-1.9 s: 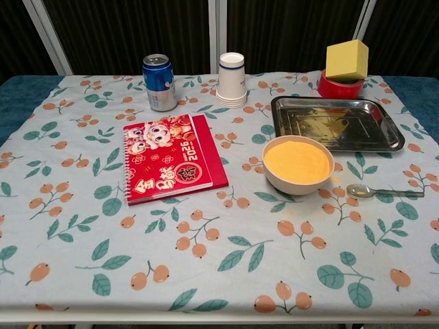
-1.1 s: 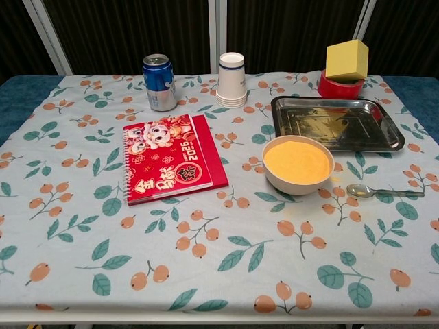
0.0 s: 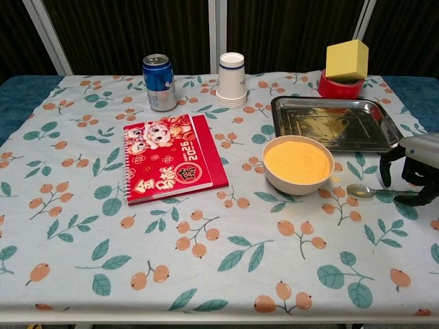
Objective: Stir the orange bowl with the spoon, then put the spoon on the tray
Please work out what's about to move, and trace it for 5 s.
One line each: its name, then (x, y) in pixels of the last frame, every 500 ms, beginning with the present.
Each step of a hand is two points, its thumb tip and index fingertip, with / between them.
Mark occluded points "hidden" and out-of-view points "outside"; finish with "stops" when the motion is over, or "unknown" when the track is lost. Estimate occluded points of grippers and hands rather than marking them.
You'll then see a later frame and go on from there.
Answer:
clear plastic spoon: (383, 193) (384, 194) (377, 159) (328, 138) (302, 147) (299, 149) (299, 149) (299, 151) (310, 135) (313, 128) (302, 138)
five-fingered robot hand: (394, 199)/(387, 185) (391, 198)/(385, 189) (383, 160)/(377, 152) (335, 139)/(328, 132) (319, 149)/(297, 124) (317, 153)/(302, 134) (312, 153)/(303, 141) (309, 151)/(303, 144) (319, 131)/(313, 126) (322, 121)/(313, 118) (311, 132)/(299, 129)

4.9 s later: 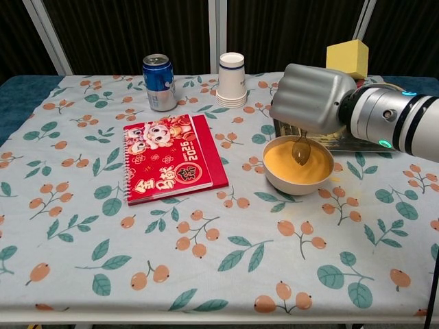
clear plastic spoon: (304, 135) (296, 148) (305, 134) (296, 143) (299, 145) (297, 138) (294, 131) (297, 127) (310, 121) (324, 114) (328, 117)
five-fingered robot hand: (312, 129)/(301, 126) (306, 145)/(293, 140) (314, 128)/(303, 124) (304, 137)/(292, 133) (308, 141)/(296, 137) (305, 134)/(293, 131) (301, 128)/(289, 125) (306, 123)/(294, 120) (320, 116)/(311, 111) (335, 111)/(329, 105) (337, 118)/(329, 105)

